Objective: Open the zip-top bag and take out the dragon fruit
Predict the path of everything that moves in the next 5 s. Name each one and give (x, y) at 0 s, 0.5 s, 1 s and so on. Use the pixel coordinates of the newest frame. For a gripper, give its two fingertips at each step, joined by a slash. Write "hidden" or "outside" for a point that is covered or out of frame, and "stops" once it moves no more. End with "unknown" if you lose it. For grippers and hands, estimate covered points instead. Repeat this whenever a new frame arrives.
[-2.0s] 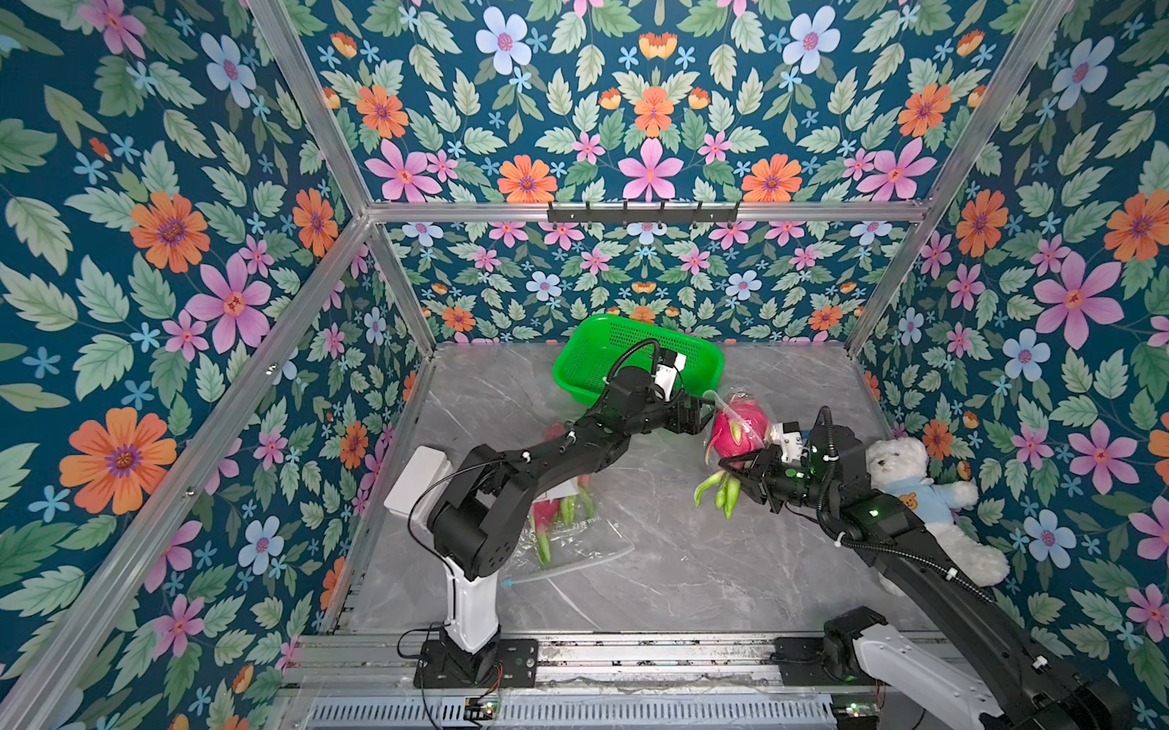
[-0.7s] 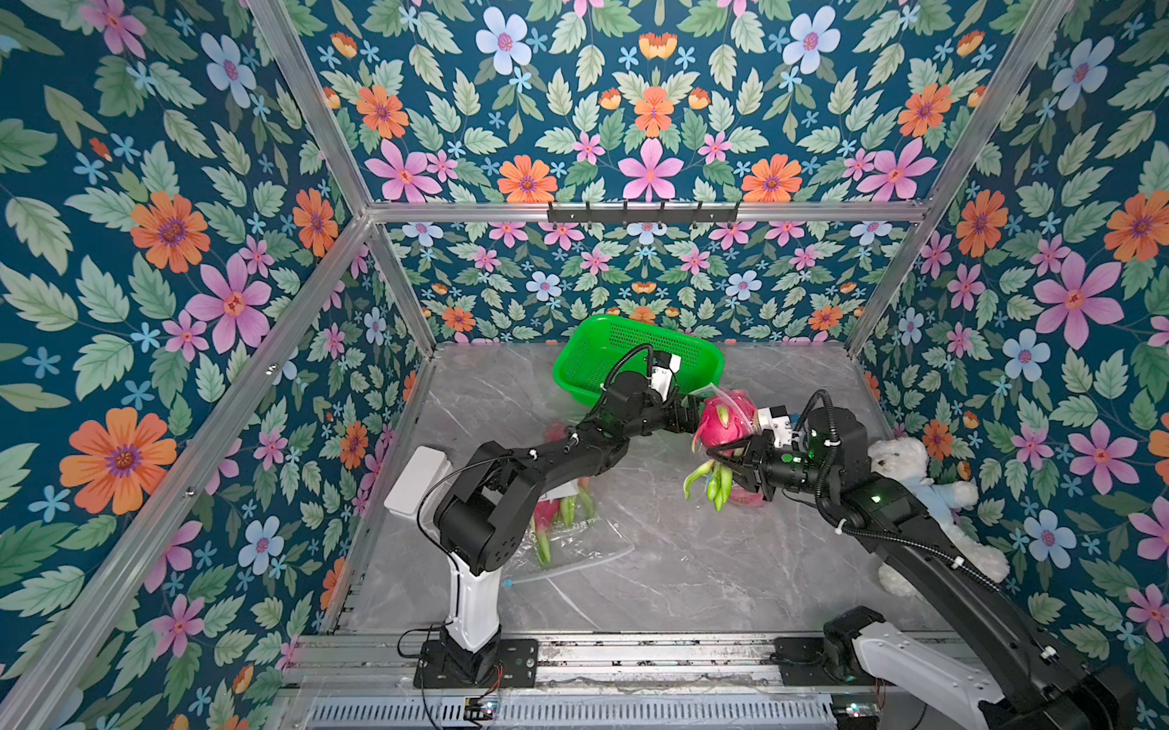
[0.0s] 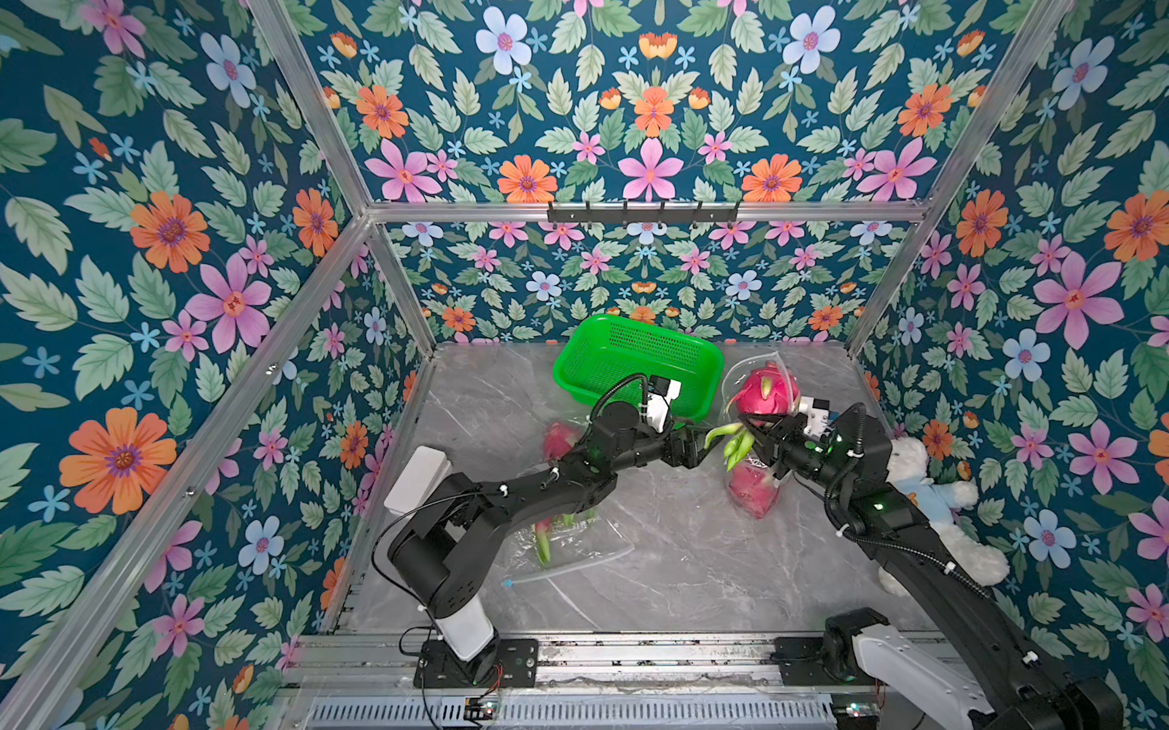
pink dragon fruit: (758, 403) (773, 394) (770, 388) (760, 392) (748, 411) (742, 427) (751, 436) (734, 460) (729, 423) (725, 387) (720, 350)
pink dragon fruit: (751, 484) (758, 482) (763, 477) (759, 464) hidden hidden (732, 500) (729, 513) (725, 510) stops
clear zip-top bag: (758, 398) (774, 389) (774, 384) (766, 386) (752, 405) (745, 416) (747, 425) (727, 447) (701, 450) (675, 453) (648, 456)
clear zip-top bag with white label: (751, 482) (758, 480) (763, 475) (759, 463) hidden hidden (732, 496) (727, 506) (720, 501) (712, 497) (705, 493)
robot's left gripper: (693, 423)/(721, 435) (713, 449)/(743, 471) (751, 434)/(764, 444) (767, 419)/(768, 419) (724, 432)/(738, 441) (672, 417)/(702, 433) (662, 387)/(697, 407) (655, 379)/(689, 400) (627, 379)/(661, 398) (608, 387)/(643, 398) (573, 384)/(609, 387)
robot's right gripper: (740, 416)/(739, 423) (753, 405)/(752, 412) (751, 400)/(750, 407) (734, 394)/(732, 401) (738, 430)/(738, 438) (727, 447)/(729, 454) (746, 462)/(752, 467) (741, 489)/(749, 489) (709, 463)/(717, 462) (717, 420)/(725, 420) (719, 380)/(726, 382)

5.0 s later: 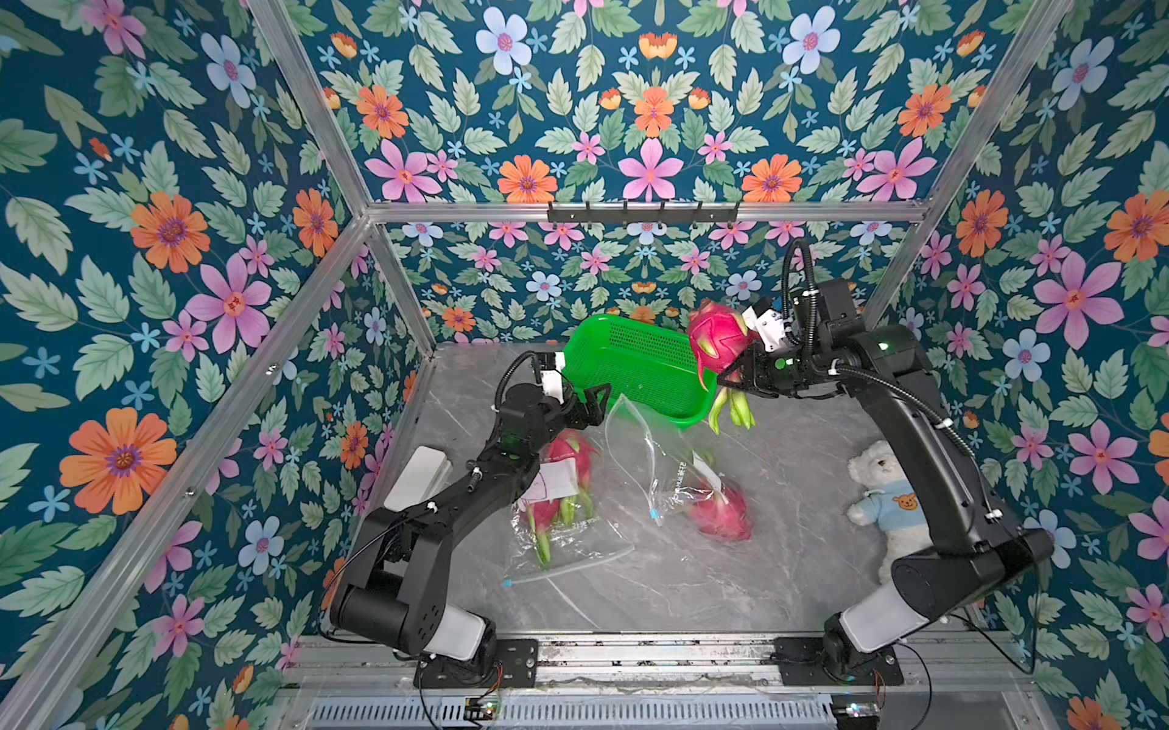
green plastic basket: (641, 369) (636, 370) (636, 370) (656, 368) stops
pink dragon fruit: (720, 350) (694, 347) (684, 364) (694, 372) stops
pink dragon fruit: (718, 506) (712, 502) (712, 502) (712, 502) (712, 502) (711, 502) (704, 489) (696, 466) (689, 445) stops
clear zip-top bag: (648, 456) (632, 467) (627, 469) (626, 469) (626, 471) (626, 480) (626, 484) hidden hidden hidden hidden
clear zip-top bag with white label: (705, 493) (698, 487) (698, 487) (698, 487) (697, 487) (695, 487) (688, 483) (679, 475) (670, 470) stops
robot's left gripper: (574, 384)/(609, 387) (557, 383)/(593, 385) (553, 385)/(590, 388) (555, 386)/(592, 389) (567, 383)/(601, 388) (583, 398)/(614, 401) (618, 412)/(637, 413) (626, 441)/(628, 441) (646, 464)/(657, 466) (614, 429)/(651, 442) (602, 443)/(641, 456)
robot's right gripper: (719, 380)/(726, 382) (694, 365)/(700, 368) (680, 381)/(686, 384) (693, 385)/(704, 393) (700, 360)/(721, 372) (741, 459)/(765, 470) (721, 533)/(740, 546) (734, 497)/(749, 512) (731, 432)/(744, 446) (743, 467)/(760, 477) (655, 512)/(672, 521)

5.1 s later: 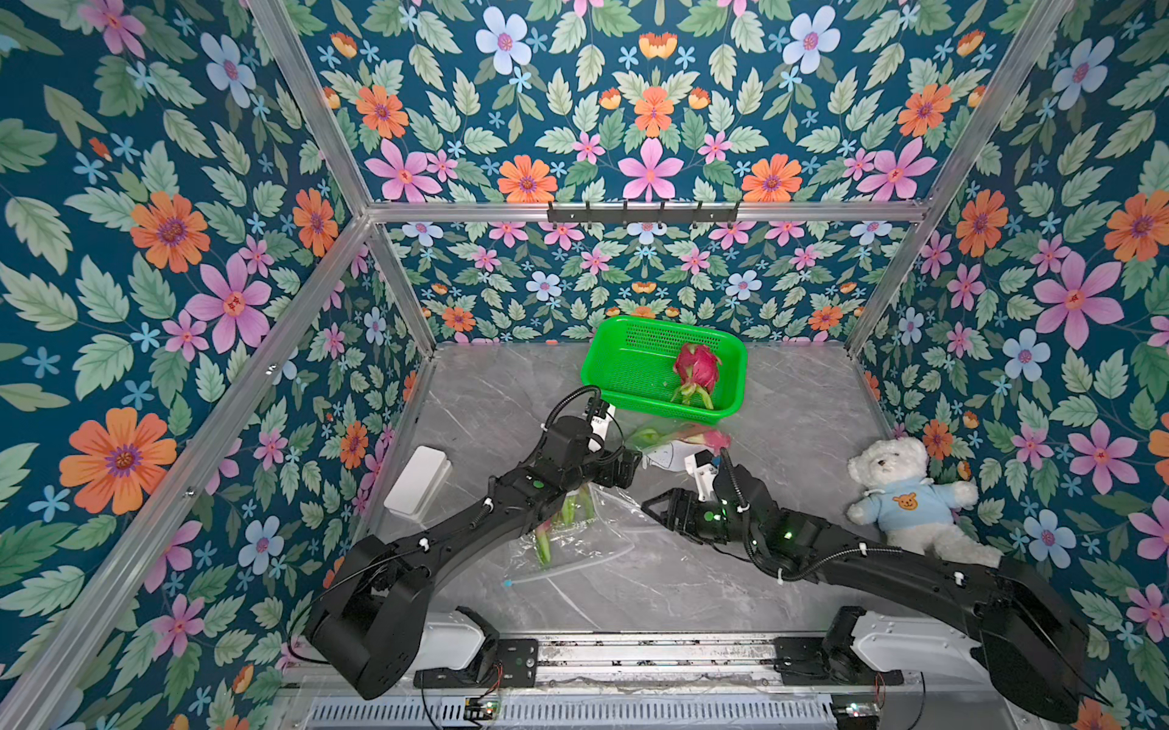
robot's left gripper: (603, 445)/(641, 457) (607, 457)/(640, 468) (653, 474)/(659, 475) (679, 453)/(684, 451) (680, 456)/(685, 454) (677, 466)/(682, 464) (674, 464)/(679, 461) (671, 466)/(677, 463) (670, 465)/(676, 462) (668, 468)/(673, 465) (673, 479)/(682, 476)
robot's right gripper: (643, 507)/(660, 517) (663, 485)/(679, 499) (702, 486)/(720, 499) (688, 512)/(693, 514) (692, 482)/(693, 482) (686, 456)/(703, 464) (689, 481)/(700, 496) (678, 484)/(685, 501) (671, 495)/(677, 514) (683, 501)/(687, 514) (712, 475)/(712, 476)

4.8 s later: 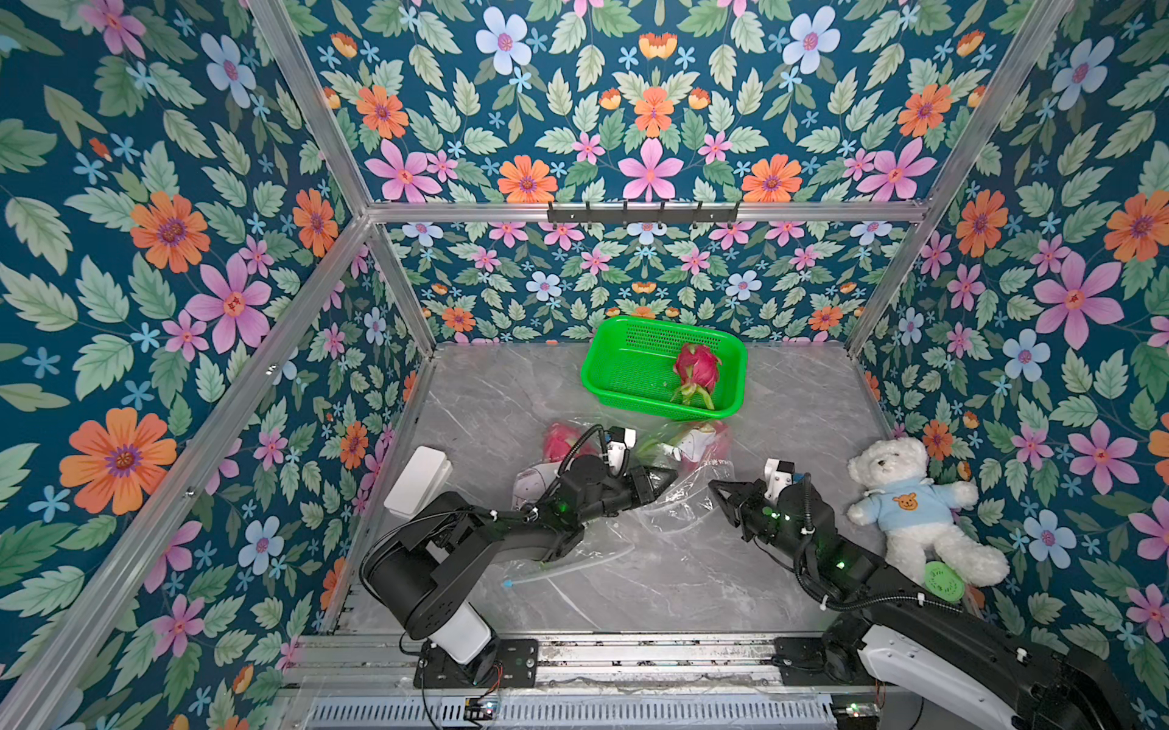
robot's left gripper: (671, 477)/(676, 475) (651, 439)/(686, 450) (652, 456)/(683, 483) (676, 458)/(704, 490) (695, 469)/(706, 482) (720, 463)/(720, 463) (729, 470)/(729, 470) (689, 435)/(708, 449) (631, 432)/(654, 439) (642, 444)/(660, 448) (653, 456)/(668, 459)
robot's right gripper: (709, 484)/(709, 485) (710, 474)/(710, 474) (711, 469)/(711, 469) (710, 468)/(710, 468) (713, 467)/(713, 467) (715, 488)/(716, 488) (708, 483)/(708, 483) (704, 462)/(706, 466) (694, 452)/(698, 456) (691, 461)/(693, 463) (674, 457)/(681, 468)

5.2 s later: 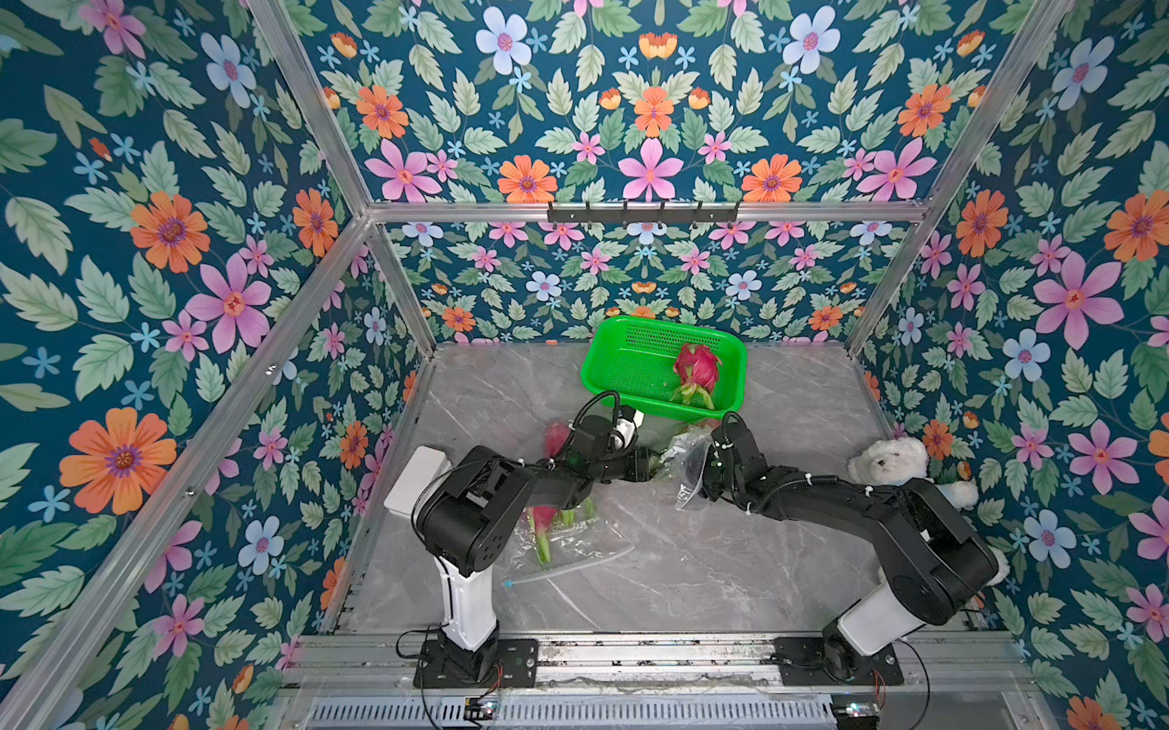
pink dragon fruit: (687, 447) (690, 443) (696, 443) (696, 445) (706, 444) (725, 447) (728, 433) (731, 427) (734, 427) (734, 447) (724, 460)
clear zip-top bag with white label: (685, 460) (689, 458) (694, 458) (697, 457) (713, 460) (743, 469) (748, 456) (750, 451) (742, 451) (710, 428) (677, 394)
robot's left gripper: (656, 460)/(669, 461) (648, 435)/(657, 436) (671, 444)/(674, 444) (684, 462)/(685, 462) (673, 452)/(684, 453) (654, 432)/(680, 436) (682, 451)/(695, 455) (702, 447)/(707, 449) (666, 428)/(666, 428) (636, 380)/(636, 380) (612, 330)/(612, 330)
robot's right gripper: (675, 458)/(685, 473) (683, 452)/(693, 471) (688, 458)/(698, 475) (681, 456)/(690, 473) (695, 459)/(697, 463) (715, 464)/(716, 467) (717, 450)/(718, 453) (720, 445)/(720, 448) (729, 448)/(730, 451) (728, 463)/(729, 466) (725, 476)/(726, 479)

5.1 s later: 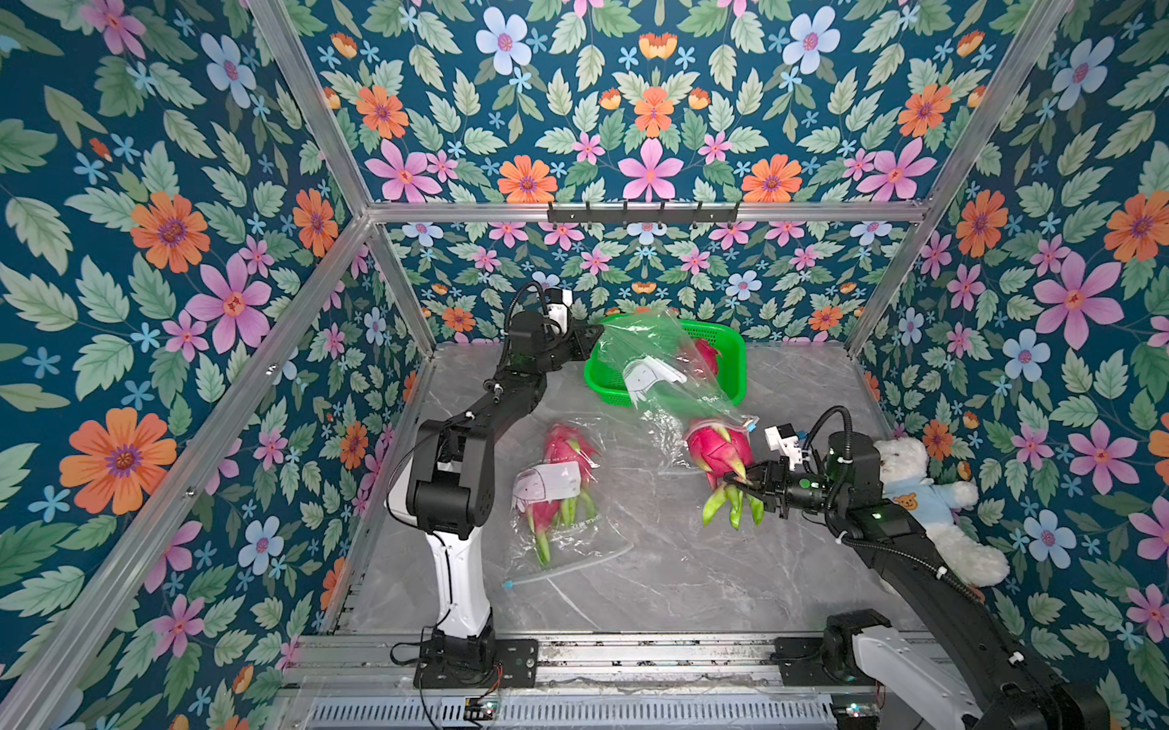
pink dragon fruit: (696, 365) (696, 365) (696, 365) (696, 365) (697, 364) (706, 362) (719, 361) stops
pink dragon fruit: (722, 462) (732, 446) (732, 404) (712, 355) (679, 344) (673, 350) (682, 354) stops
clear zip-top bag with white label: (670, 387) (663, 381) (674, 402) (685, 426) (684, 437) (688, 442) (691, 445) (671, 437) (612, 403) (563, 386) (535, 392)
robot's left gripper: (600, 327)/(600, 327) (566, 346)/(566, 346) (613, 393)/(613, 393) (624, 453)/(624, 453) (623, 475)/(623, 475) (628, 469)/(628, 469) (628, 466)/(628, 466) (625, 442)/(625, 442) (587, 350)/(587, 350) (479, 334)/(479, 334) (451, 360)/(454, 357)
robot's right gripper: (725, 477)/(725, 480) (727, 478)/(728, 481) (730, 421)/(732, 424) (707, 369)/(708, 372) (676, 359)/(678, 362) (671, 368)/(674, 370) (686, 375)/(697, 381) (692, 347)/(713, 357) (716, 394)/(737, 403) (729, 424)/(748, 432) (727, 436)/(746, 445)

